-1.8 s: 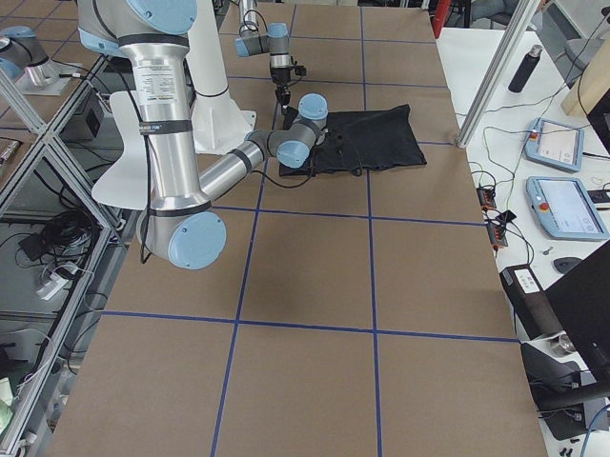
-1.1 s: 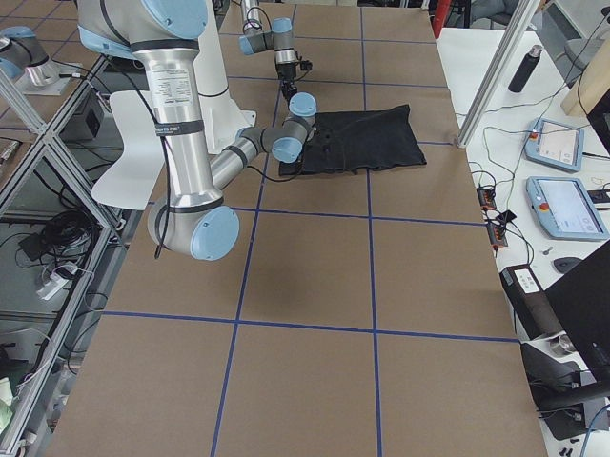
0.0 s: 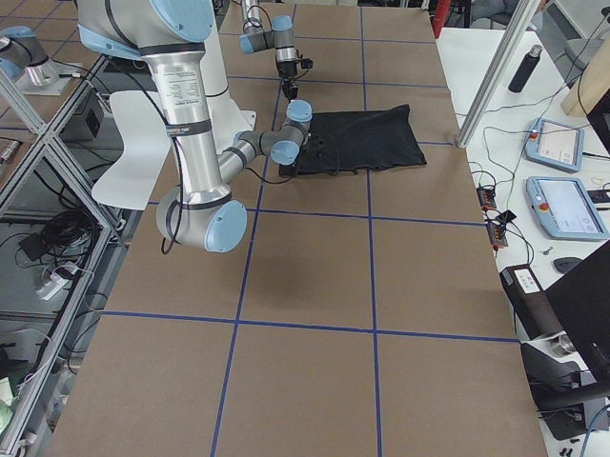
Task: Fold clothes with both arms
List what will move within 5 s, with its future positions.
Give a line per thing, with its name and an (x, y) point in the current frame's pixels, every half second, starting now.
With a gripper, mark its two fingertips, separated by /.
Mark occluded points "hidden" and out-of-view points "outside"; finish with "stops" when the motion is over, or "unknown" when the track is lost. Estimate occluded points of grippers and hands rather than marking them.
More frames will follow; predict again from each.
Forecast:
black garment: (353, 141) (353, 141) (353, 141) (353, 141) (353, 141) (353, 141) (349, 142) (341, 143) (333, 145) stops
robot's left gripper: (292, 109)/(292, 109) (292, 109)/(292, 109) (292, 109)/(292, 109) (292, 109)/(292, 109) (292, 109)/(292, 109) (293, 109)/(293, 109) (294, 104)/(294, 104) (285, 104)/(286, 104) (275, 97)/(275, 97) (271, 86)/(271, 86) (295, 77)/(295, 77)
robot's right gripper: (295, 157)/(292, 175) (294, 155)/(291, 174) (291, 157)/(288, 175) (290, 160)/(288, 173) (289, 162)/(288, 171) (289, 166)/(289, 166) (279, 157)/(279, 158) (256, 145)/(256, 145) (250, 139)/(250, 140) (267, 134)/(267, 135) (294, 121)/(293, 121)

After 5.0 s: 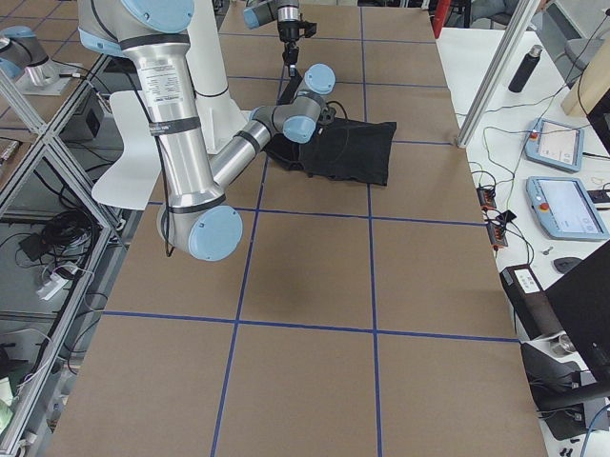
black garment: (334, 142) (342, 142) (351, 142) (357, 143) (361, 146) (363, 147) stops
robot's left gripper: (292, 77)/(292, 77) (336, 80)/(336, 80) (365, 83)/(365, 83) (376, 96)/(376, 96) (387, 102)/(387, 102) (392, 102)/(392, 102) (399, 105)/(400, 105) (403, 96)/(414, 95) (394, 89)/(405, 88) (379, 77)/(386, 76) (366, 61)/(371, 62)
robot's right gripper: (291, 121)/(291, 121) (324, 124)/(323, 125) (355, 129)/(355, 130) (372, 141)/(372, 142) (382, 151)/(382, 152) (385, 158)/(385, 158) (386, 155)/(386, 155) (401, 156)/(391, 163) (400, 137)/(386, 153) (386, 116)/(375, 134) (364, 108)/(361, 122)

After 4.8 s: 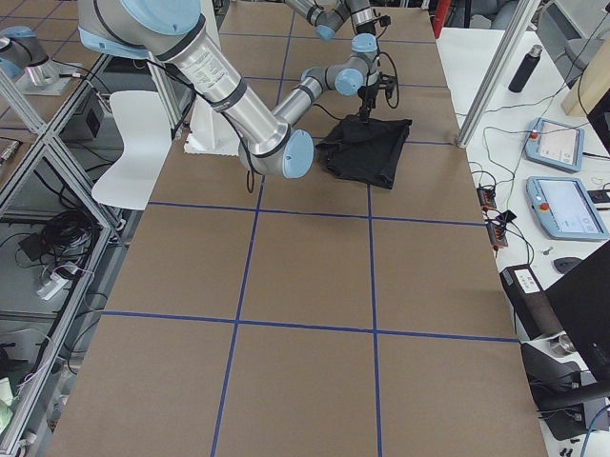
robot's left gripper: (371, 67)/(377, 67) (362, 55)/(365, 56) stops
robot's right gripper: (372, 109)/(366, 125) (352, 111)/(353, 123) (345, 112)/(349, 121) (345, 114)/(349, 122) (343, 119)/(347, 125) (339, 120)/(342, 126) (338, 122)/(341, 127) (342, 123)/(342, 124) (347, 116)/(347, 117) (362, 128)/(362, 129) (385, 158)/(385, 158)

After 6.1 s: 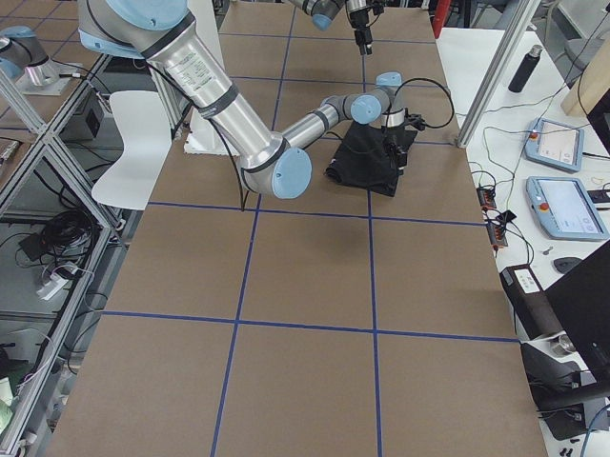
robot's left gripper: (363, 55)/(368, 55) (368, 46)/(371, 46) (382, 18)/(380, 24) outside/(383, 2) outside outside/(374, 1) outside/(369, 2) outside/(362, 1) outside outside outside
robot's right gripper: (394, 168)/(399, 174) (408, 155)/(417, 172) (405, 192)/(412, 213) (384, 240)/(392, 268) (371, 262)/(377, 293) (359, 274)/(363, 305) (356, 275)/(360, 307) (352, 278)/(355, 310) (344, 279)/(345, 311) (340, 279)/(339, 312) (335, 280)/(332, 312)

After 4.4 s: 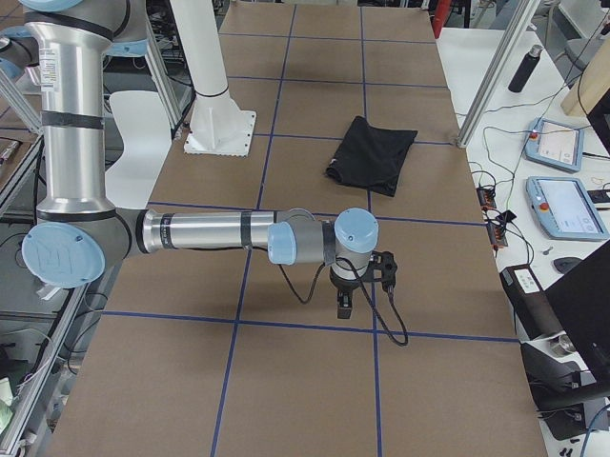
robot's right gripper: (341, 279)/(341, 312) (336, 280)/(333, 312) (330, 284)/(327, 317) stops

